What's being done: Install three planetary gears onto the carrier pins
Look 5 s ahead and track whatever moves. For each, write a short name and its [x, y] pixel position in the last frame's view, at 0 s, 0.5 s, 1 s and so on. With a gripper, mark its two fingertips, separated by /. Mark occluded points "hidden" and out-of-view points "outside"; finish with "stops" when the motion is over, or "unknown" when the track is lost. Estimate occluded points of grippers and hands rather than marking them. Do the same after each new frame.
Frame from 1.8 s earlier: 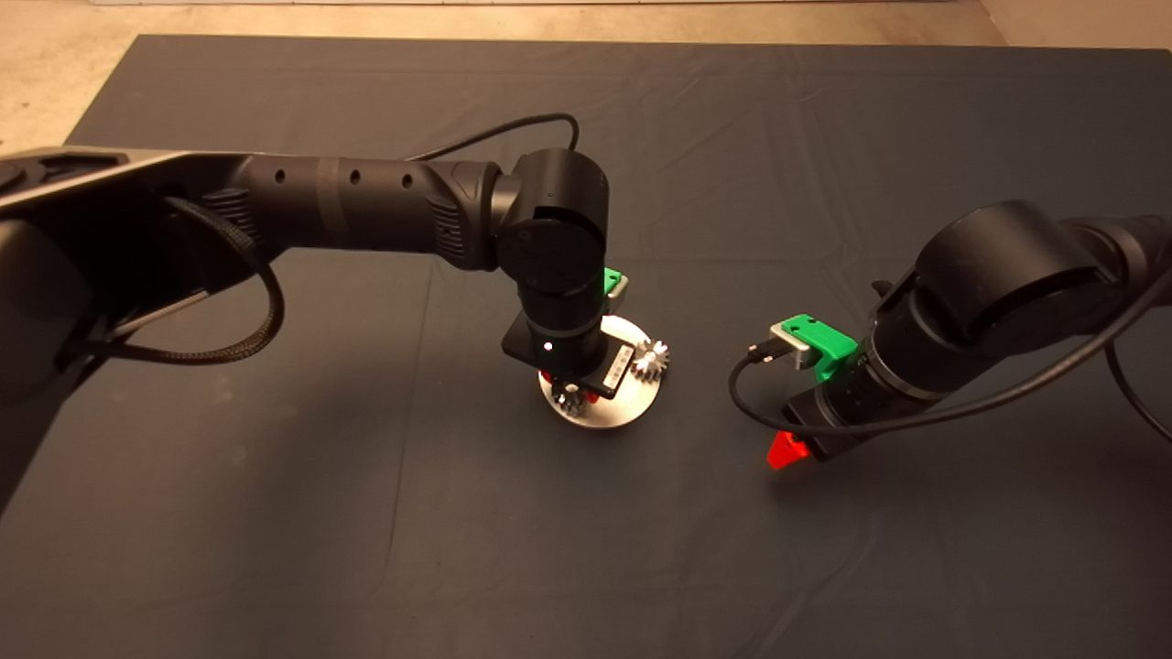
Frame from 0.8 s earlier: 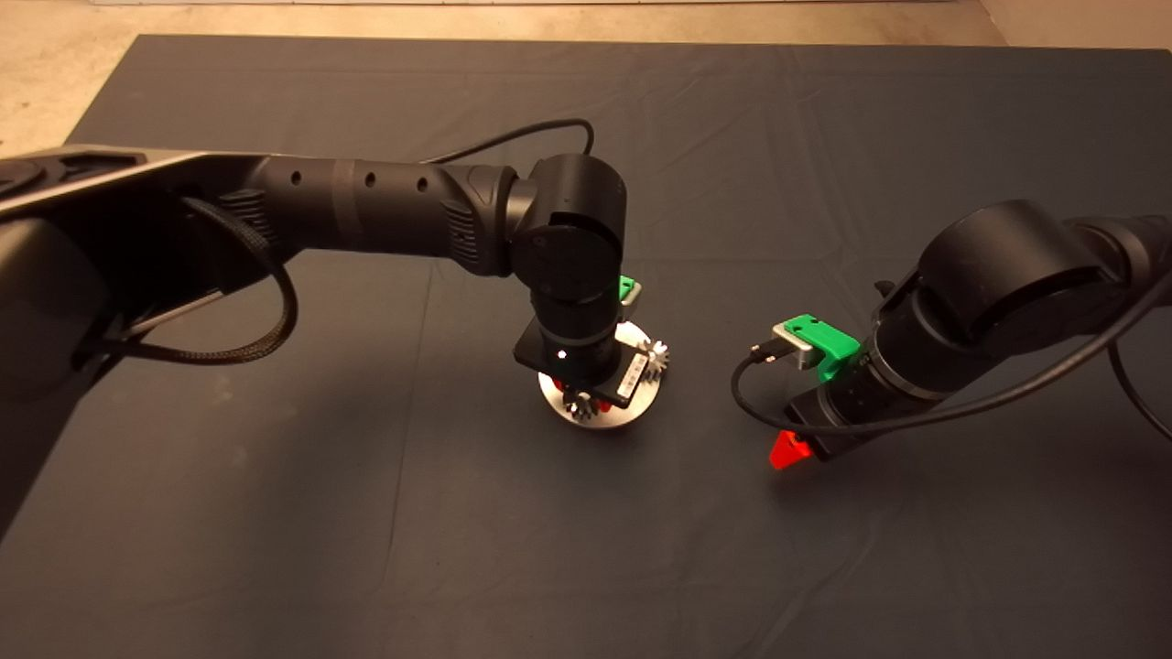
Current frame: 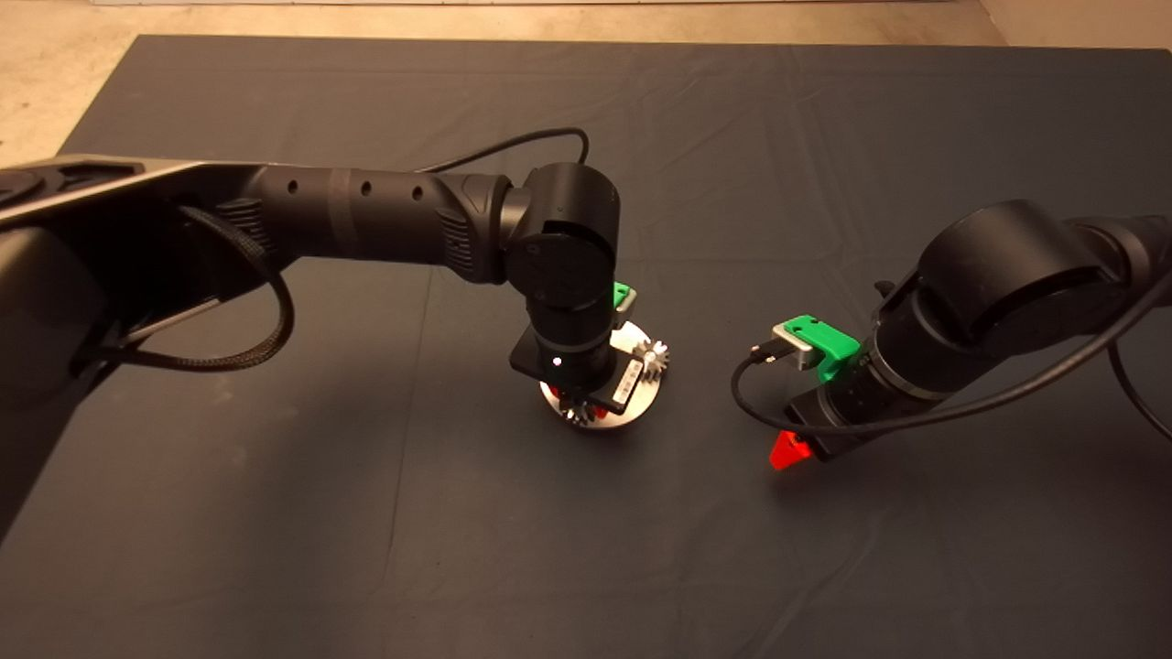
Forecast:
robot's left gripper: [568, 396]/[595, 407] [566, 396]/[593, 406] [565, 395]/[592, 405] [564, 395]/[591, 405] [563, 395]/[590, 405] [565, 394]/[592, 403] [573, 390]/[600, 399] [573, 390]/[603, 399] [568, 388]/[606, 400] [519, 335]/[573, 348] [356, 432]/[427, 445]
robot's right gripper: [779, 455]/[836, 429] [779, 456]/[835, 430] [779, 457]/[835, 430] [780, 460]/[837, 434] [782, 466]/[839, 439] [782, 468]/[839, 441] [783, 470]/[840, 442] [786, 472]/[842, 444] [786, 473]/[843, 444] [790, 472]/[846, 445] [828, 491]/[886, 464]

